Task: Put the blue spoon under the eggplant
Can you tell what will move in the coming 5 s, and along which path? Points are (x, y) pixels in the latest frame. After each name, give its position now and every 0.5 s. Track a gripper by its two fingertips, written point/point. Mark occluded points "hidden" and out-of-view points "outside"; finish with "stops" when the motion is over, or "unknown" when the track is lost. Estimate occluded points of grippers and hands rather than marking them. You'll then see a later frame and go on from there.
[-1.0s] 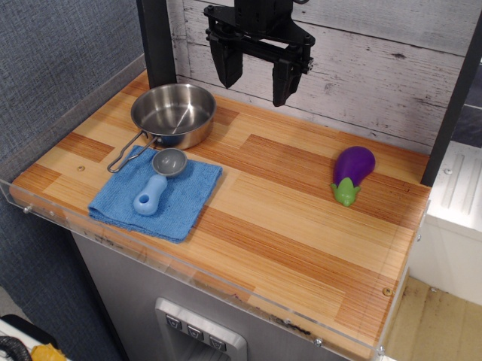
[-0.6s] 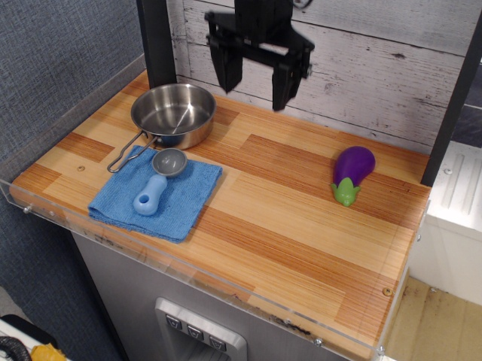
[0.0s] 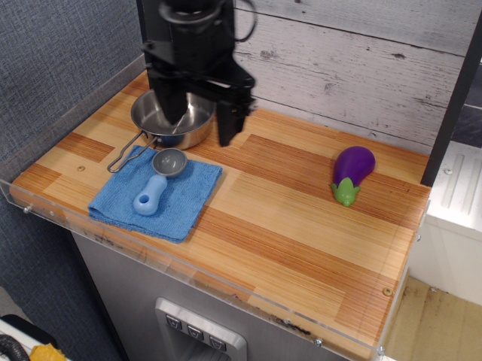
blue spoon with gray scoop: (160, 182) (160, 182) (160, 182) (160, 182) (161, 183) (165, 185) (198, 187) (270, 189) (294, 247) (301, 257) (307, 254)
black robot gripper: (173, 124)/(225, 145) (132, 149)/(182, 169) (117, 176)/(165, 196) (123, 190)/(167, 210) (131, 202)/(167, 218) (143, 206)/(164, 216) (176, 208)/(201, 218) (246, 210)/(277, 221) (269, 274)/(303, 286) (275, 282)/(312, 296) (275, 260)/(326, 281)

